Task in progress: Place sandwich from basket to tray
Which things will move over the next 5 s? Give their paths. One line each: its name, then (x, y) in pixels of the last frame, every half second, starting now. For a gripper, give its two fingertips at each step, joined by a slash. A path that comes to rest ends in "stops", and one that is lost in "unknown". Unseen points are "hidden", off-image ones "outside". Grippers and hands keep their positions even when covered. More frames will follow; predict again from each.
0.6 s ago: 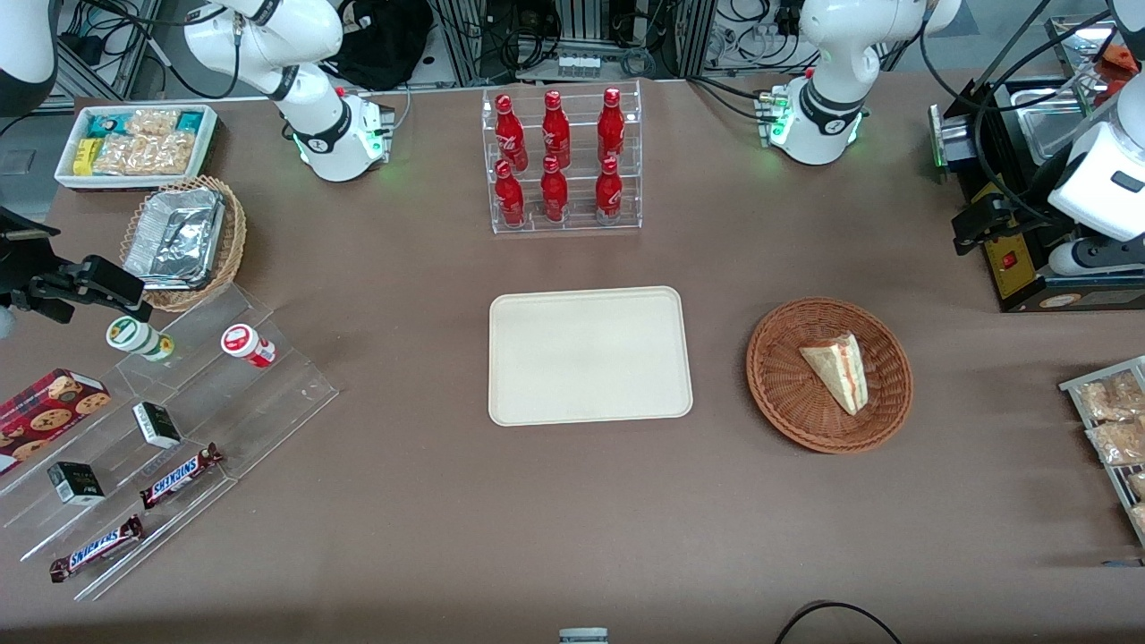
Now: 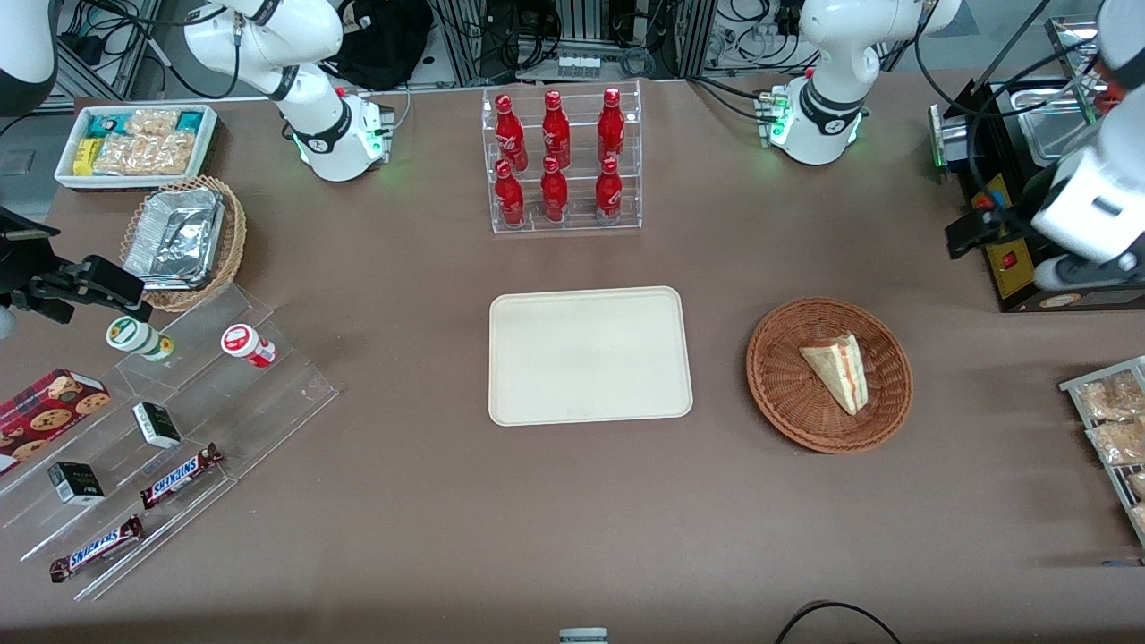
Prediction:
wrapped triangular sandwich: (837, 372) (837, 372) (837, 372) (837, 372) (836, 359) (811, 344) (691, 336) (607, 354) (596, 355) stops
gripper: (954, 252)/(1029, 242) (881, 330)/(938, 318) (843, 343)/(888, 323) (824, 358)/(864, 337) (832, 361)/(847, 353) (822, 313)/(831, 309) (674, 290)/(683, 288) (599, 316)/(606, 315) (588, 333)/(602, 332) (572, 335)/(621, 327) (638, 336)/(693, 313)

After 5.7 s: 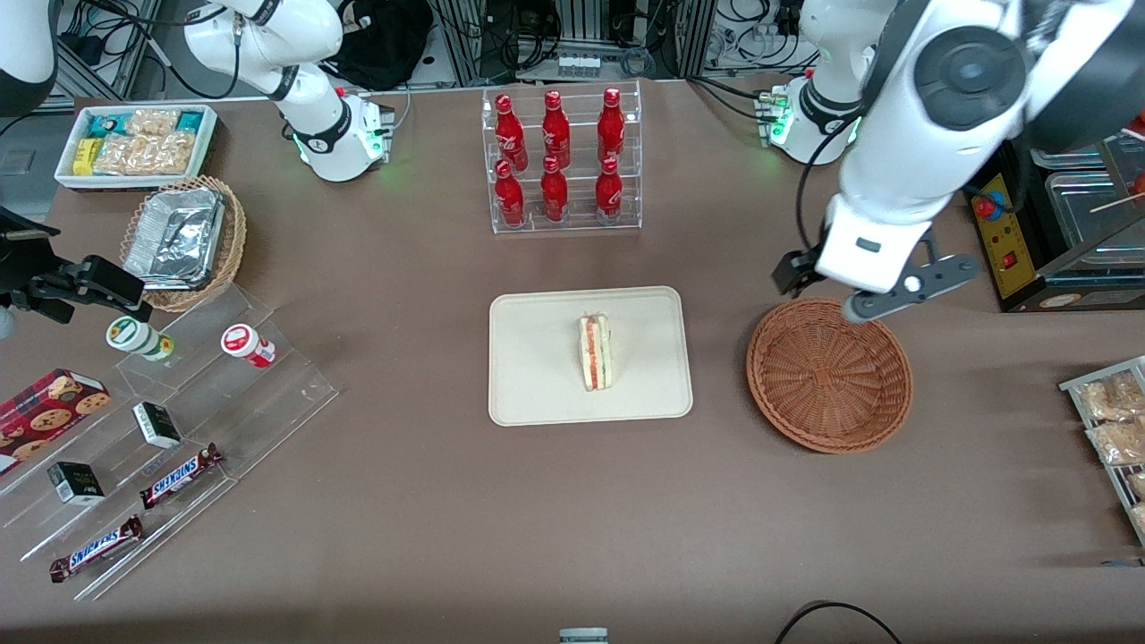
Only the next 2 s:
gripper: (794, 293)/(859, 267) (889, 253)/(962, 235) (945, 229)/(1018, 224) (974, 232)/(1052, 231) (989, 254)/(1069, 251)

